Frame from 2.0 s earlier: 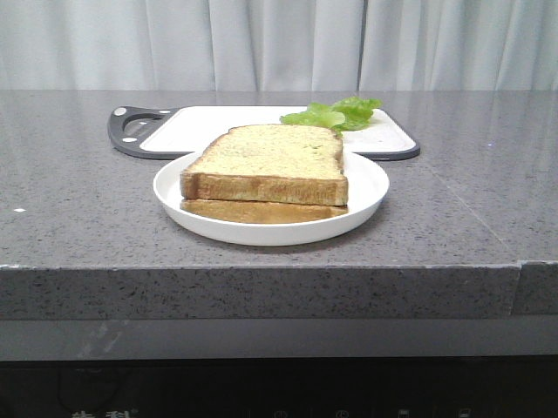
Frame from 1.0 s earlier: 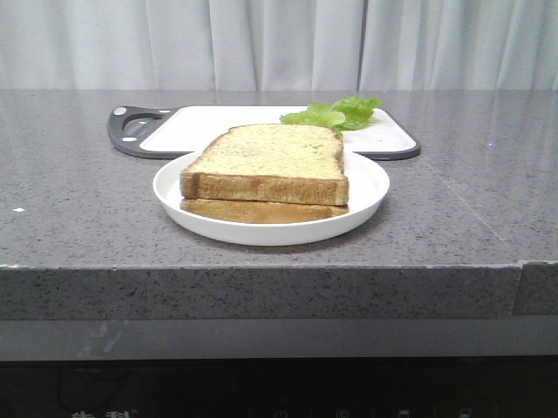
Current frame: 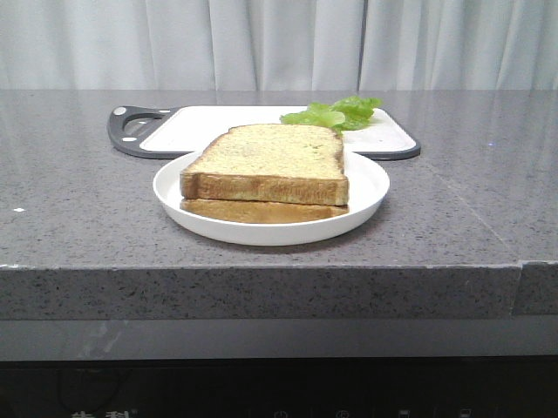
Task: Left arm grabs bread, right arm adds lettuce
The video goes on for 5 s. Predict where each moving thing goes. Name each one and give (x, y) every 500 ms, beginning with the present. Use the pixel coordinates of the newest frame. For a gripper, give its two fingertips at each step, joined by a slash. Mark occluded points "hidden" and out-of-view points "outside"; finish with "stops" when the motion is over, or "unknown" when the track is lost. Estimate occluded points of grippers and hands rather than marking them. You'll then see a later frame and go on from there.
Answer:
slice of bread: (269, 164) (269, 164) (269, 164) (269, 164) (269, 164) (269, 164) (274, 164) (257, 133) (223, 78) (210, 50) (201, 15)
robot's left gripper: outside outside outside (107, 92)/(154, 68) (217, 113)/(258, 81) (225, 130)/(265, 99) (237, 133)/(257, 117) (245, 117)/(248, 114) (203, 31)/(206, 28) outside outside

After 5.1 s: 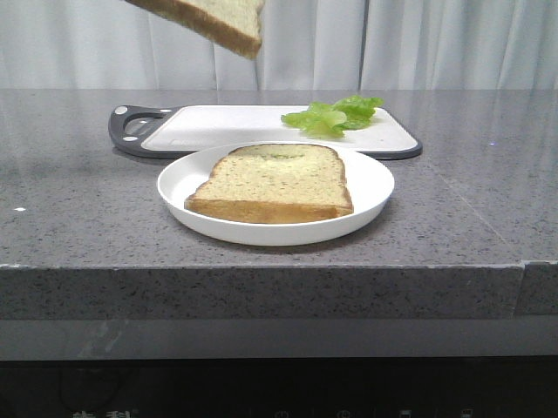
slice of bread: (199, 4) (170, 6) (142, 7) (113, 9) stops
green lettuce leaf: (332, 117) (332, 117) (332, 117) (332, 117) (323, 115) (318, 114) (318, 97) (334, 17) (307, 27) (281, 119) (276, 160)
slice of bread: (272, 185) (272, 185) (272, 185) (272, 185) (272, 185) (272, 185) (272, 185) (272, 185) (272, 185) (267, 186) (257, 186)
white round plate: (274, 194) (274, 194) (274, 194) (274, 194) (274, 194) (274, 194) (274, 194) (274, 194) (274, 194) (269, 194) (260, 193)
robot's right gripper: outside (521, 6)/outside (410, 52)/(442, 67) (360, 85)/(385, 101) (343, 97)/(364, 115) (344, 104)/(356, 114) (346, 89)/(349, 91) outside outside (329, 93)/(332, 97) (319, 116)/(333, 136)

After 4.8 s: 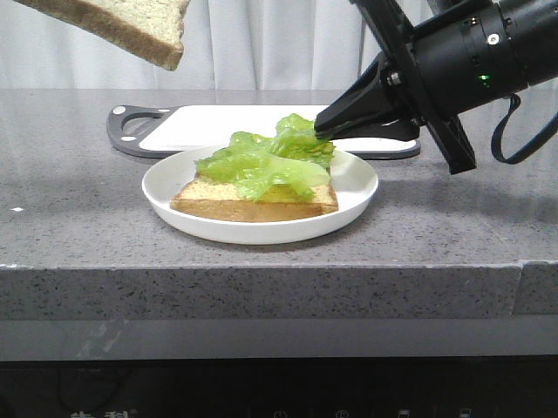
slice of bread: (113, 9) (113, 9) (113, 9) (131, 0) (256, 44) (277, 92) (274, 119) (274, 131) (274, 137) stops
robot's left gripper: outside outside outside outside outside (246, 39)/(249, 35) (214, 70)/(237, 43) (139, 37)/(174, 1) outside stops
robot's right gripper: (323, 125)/(326, 129) (371, 48)/(393, 86) outside outside outside outside outside outside outside outside outside

